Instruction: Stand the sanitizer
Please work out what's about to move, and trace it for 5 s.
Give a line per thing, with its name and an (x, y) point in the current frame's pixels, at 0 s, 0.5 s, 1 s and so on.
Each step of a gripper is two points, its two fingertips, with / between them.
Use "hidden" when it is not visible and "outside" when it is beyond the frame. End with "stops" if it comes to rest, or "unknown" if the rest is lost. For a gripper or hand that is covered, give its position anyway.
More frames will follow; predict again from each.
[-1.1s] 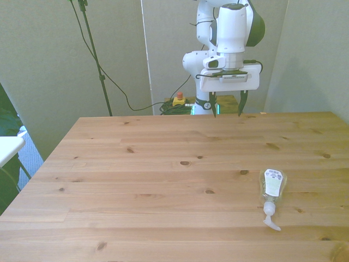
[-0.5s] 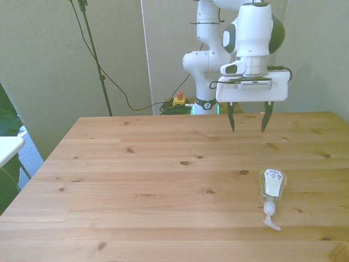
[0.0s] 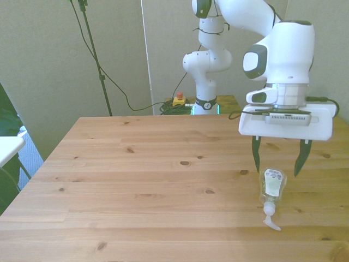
clear sanitizer pump bottle: (272, 194) (272, 194) (272, 194) (272, 194) (271, 194) (269, 191) (264, 187) (250, 178) stops
robot gripper with dark fingers: (258, 172)/(295, 176) (258, 197)/(296, 204) (256, 216)/(293, 226) (254, 217)/(281, 225) (258, 215)/(273, 218) (259, 196)/(273, 198) (257, 177)/(269, 179) (244, 160)/(255, 162) (242, 157)/(253, 160) (238, 154)/(258, 158) (233, 143)/(256, 146)

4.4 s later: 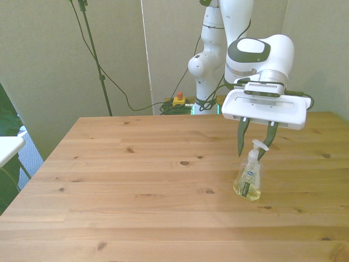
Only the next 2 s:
robot gripper with dark fingers: (239, 156)/(258, 160) (234, 145)/(257, 149) (229, 134)/(255, 137) (239, 136)/(263, 136) (246, 139)/(269, 137)

